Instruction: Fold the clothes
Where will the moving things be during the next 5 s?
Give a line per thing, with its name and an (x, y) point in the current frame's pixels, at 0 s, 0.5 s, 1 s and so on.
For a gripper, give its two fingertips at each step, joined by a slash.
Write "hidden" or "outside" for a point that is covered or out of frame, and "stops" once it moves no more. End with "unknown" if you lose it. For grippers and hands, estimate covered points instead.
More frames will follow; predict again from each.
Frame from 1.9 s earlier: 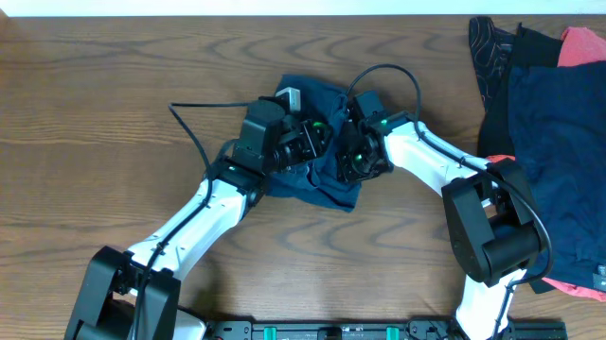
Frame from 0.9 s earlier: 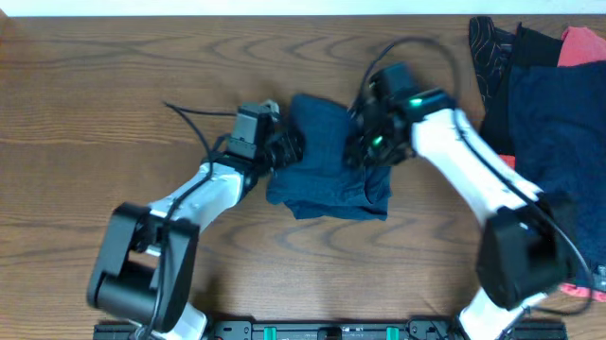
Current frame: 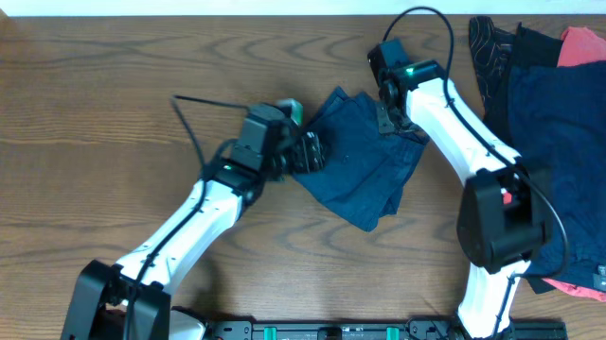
navy blue shorts: (355, 157) (355, 157) (349, 155) (261, 139) (131, 124) (126, 125) (142, 110) (142, 110) (128, 105) (120, 102) (120, 102)
robot's left gripper: (299, 143)/(329, 142) (276, 125)/(309, 121) (308, 158)/(313, 158) (210, 123)/(211, 122) (75, 178)/(83, 157) (104, 146)/(134, 117) (187, 141)/(230, 132) (204, 113)/(236, 106) (176, 134)/(204, 123) (195, 118)/(235, 113) (177, 170)/(225, 164)
robot's right gripper: (395, 125)/(418, 121) (383, 114)/(421, 112) (384, 121)/(421, 118) (387, 125)/(424, 122) (387, 125)/(423, 122) (441, 68)/(487, 88) (507, 96)/(550, 125) (507, 109)/(550, 137) (500, 115)/(544, 143) (499, 101)/(544, 125) (499, 98)/(550, 115)

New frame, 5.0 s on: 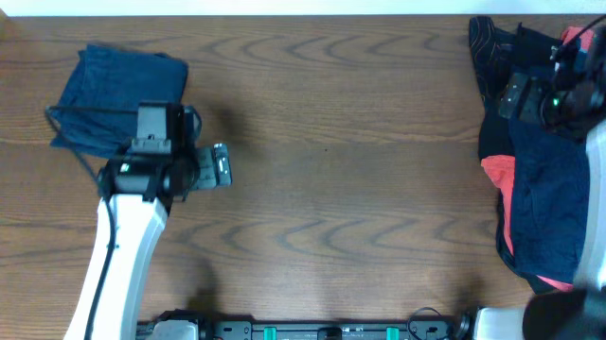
robot's left gripper: (177, 170)/(225, 164) (154, 174)/(206, 161) (153, 174)/(205, 161) (153, 174)/(205, 161) (154, 175)/(205, 162) (154, 175)/(205, 162) (154, 176)/(205, 162) (154, 175)/(205, 162) (154, 176)/(205, 162) (150, 198)/(202, 185) (153, 207)/(199, 194)
robot's right gripper: (499, 98)/(550, 115) (498, 177)/(559, 190) (477, 232)/(534, 247) (477, 233)/(534, 247) (467, 200)/(524, 200) (456, 189)/(510, 187) (471, 187)/(527, 193) stops

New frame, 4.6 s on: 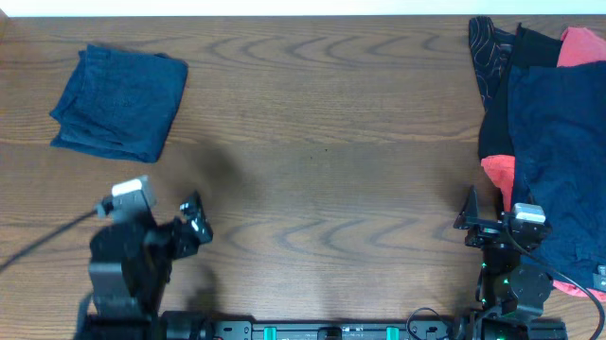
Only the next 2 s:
robot's left gripper: (146, 209)/(199, 195) (152, 198)/(198, 187) (160, 195)/(208, 191) stops

